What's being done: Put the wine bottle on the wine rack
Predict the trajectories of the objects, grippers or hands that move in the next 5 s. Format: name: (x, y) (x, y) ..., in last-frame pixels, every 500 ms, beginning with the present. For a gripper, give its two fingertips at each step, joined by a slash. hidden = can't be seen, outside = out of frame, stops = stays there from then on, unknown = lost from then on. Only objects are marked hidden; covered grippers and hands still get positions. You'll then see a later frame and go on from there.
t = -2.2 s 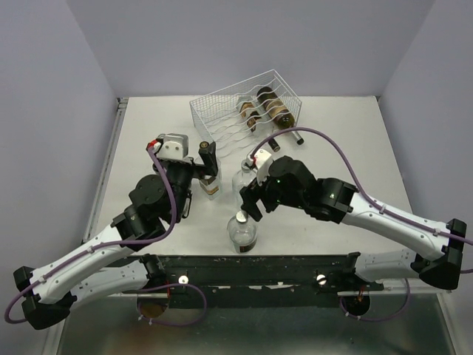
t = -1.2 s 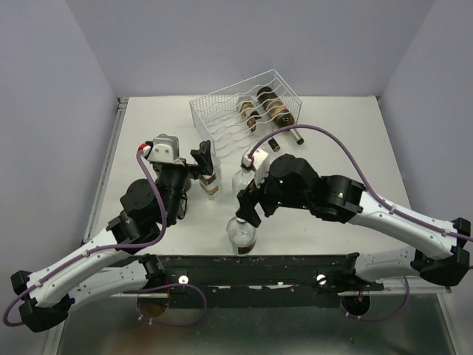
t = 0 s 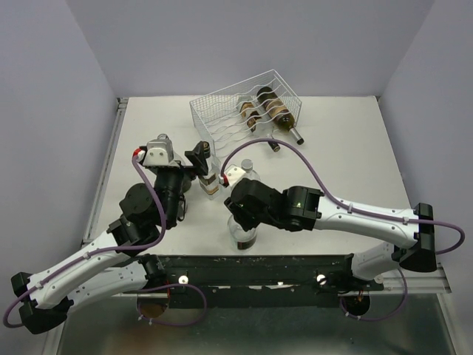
round clear glass bottle: (242, 229) (246, 223) (228, 223) (238, 213) (243, 211) (244, 211) (243, 212) (243, 213) (242, 215) (240, 217) (239, 219)
square clear bottle with black and gold label: (209, 175) (209, 175) (209, 175) (212, 158) (226, 150) (234, 162) (230, 160) stops
robot's left gripper: (168, 141)/(201, 141) (168, 142)/(200, 141) (191, 168)/(219, 170) (196, 193)/(222, 196) (198, 197)/(224, 200) (200, 191)/(226, 193) (202, 191)/(228, 193) (204, 186)/(229, 187) (212, 190)/(236, 191) (219, 191)/(239, 193) (221, 193)/(239, 195)
robot's right gripper: (237, 217)/(244, 209) (254, 202)/(263, 198) (253, 209)/(259, 207) (256, 231)/(262, 228) (261, 236)/(266, 232) (262, 237)/(268, 234) (260, 243)/(266, 238) (260, 243)/(266, 237) (265, 244)/(271, 239) (260, 246)/(272, 235) (254, 242)/(267, 231)

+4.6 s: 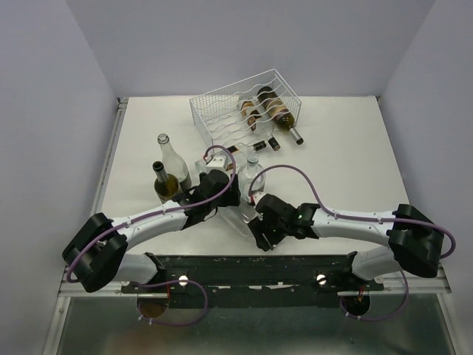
round clear glass bottle: (240, 217) (239, 219) (238, 216) (247, 215) (272, 214) (300, 177) (294, 99) (278, 79) (277, 78) (275, 85) (276, 88)
robot's left gripper: (220, 192)/(240, 193) (221, 193)/(239, 194) (212, 191)/(231, 192) (200, 187)/(222, 188) (195, 183)/(219, 182) (193, 184)/(217, 183) (190, 179)/(214, 180) (185, 183)/(209, 186) (185, 187)/(209, 189) stops
robot's right gripper: (258, 245)/(271, 234) (253, 241)/(266, 230) (252, 237)/(259, 231) (266, 242)/(273, 236) (291, 245)/(299, 239) (310, 213)/(320, 210) (298, 137)/(308, 134) (286, 107)/(294, 104) (284, 105)/(292, 101) (284, 112)/(291, 108) (280, 106)/(297, 97)

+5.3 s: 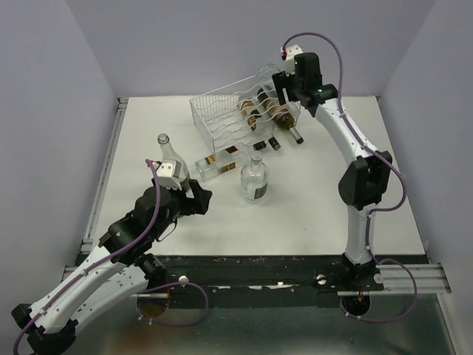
round clear glass bottle: (254, 178) (254, 178) (255, 178) (256, 178) (255, 185) (239, 192) (237, 197) (237, 197) (236, 193) (236, 191) (239, 186)
robot's left gripper: (187, 189)/(211, 192) (193, 189)/(217, 192) (191, 189)/(215, 193) (193, 190)/(217, 194) (194, 191)/(218, 195) (200, 195)/(224, 199) (202, 196)/(226, 200) (202, 195)/(225, 199) (198, 191)/(222, 195) stops
robot's right gripper: (280, 95)/(301, 87) (251, 136)/(270, 122) (250, 160)/(264, 148) (252, 167)/(258, 161) (252, 171)/(259, 165) (253, 186)/(260, 183) (258, 220)/(264, 217) (252, 229)/(259, 225) (252, 221)/(260, 216) (250, 216)/(260, 210) (247, 211)/(254, 207)

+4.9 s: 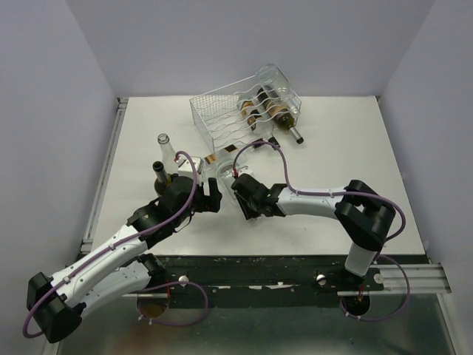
round clear glass bottle: (237, 186) (246, 187) (254, 181) (249, 139) (253, 95) stops
robot's left gripper: (197, 191)/(221, 194) (196, 190)/(220, 193) (195, 189)/(219, 193) (190, 186)/(215, 190) (180, 184)/(206, 188) (180, 186)/(206, 189) (184, 185)/(210, 189) stops
robot's right gripper: (247, 211)/(255, 207) (252, 212)/(260, 208) (269, 211)/(277, 206) (266, 175)/(275, 169) (269, 120)/(278, 116) (262, 118)/(269, 113) (263, 118)/(271, 114) (263, 117)/(274, 111) (263, 105)/(280, 98) (251, 132)/(253, 131) (236, 141)/(238, 141)

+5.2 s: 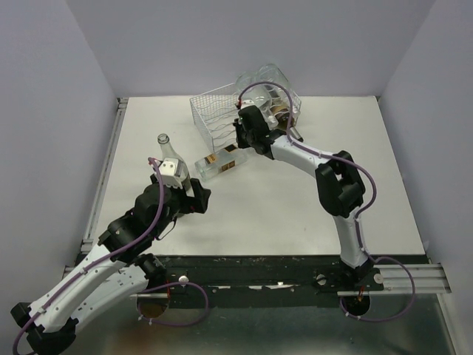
square clear bottle with black and gold label: (227, 158) (227, 158) (226, 159) (225, 163) (225, 163) (225, 163) (226, 167) (227, 178) stops
robot's left gripper: (184, 186)/(210, 190) (184, 186)/(210, 190) (184, 186)/(209, 190) (184, 187)/(209, 191) (183, 186)/(208, 190) (183, 186)/(209, 190) (185, 187)/(210, 191) (191, 189)/(216, 193) stops
robot's right gripper: (237, 140)/(239, 140) (238, 139)/(241, 138) (236, 145)/(243, 144) (238, 160)/(247, 159) (250, 135)/(252, 135) (251, 144)/(254, 144) (249, 154)/(253, 154) (256, 180)/(261, 179) (253, 188)/(267, 182) (247, 199)/(259, 188) (244, 201)/(253, 191)

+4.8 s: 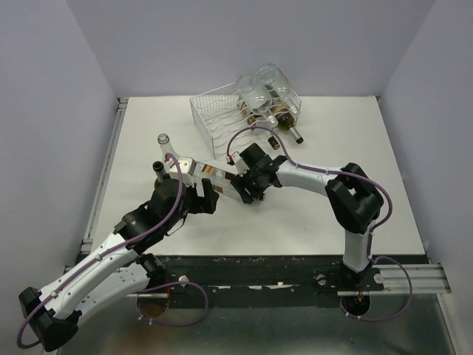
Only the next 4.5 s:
square clear bottle with black and gold label: (225, 182) (224, 178) (228, 182) (239, 188) (251, 194) (262, 191) (268, 194) (272, 197) (270, 200) (268, 204)
robot's left gripper: (193, 190)/(218, 194) (193, 190)/(218, 194) (194, 190)/(219, 194) (200, 189)/(224, 190) (210, 192)/(233, 189) (220, 183)/(242, 186) (238, 191)/(253, 212) (256, 196)/(265, 221) (254, 191)/(264, 213) (256, 189)/(268, 213)
robot's right gripper: (244, 202)/(255, 191) (242, 200)/(247, 195) (249, 208)/(254, 203) (258, 208)/(263, 204) (267, 214)/(273, 210) (276, 209)/(282, 206) (281, 205)/(288, 201) (285, 212)/(292, 208) (288, 216)/(294, 212) (285, 220)/(291, 216)

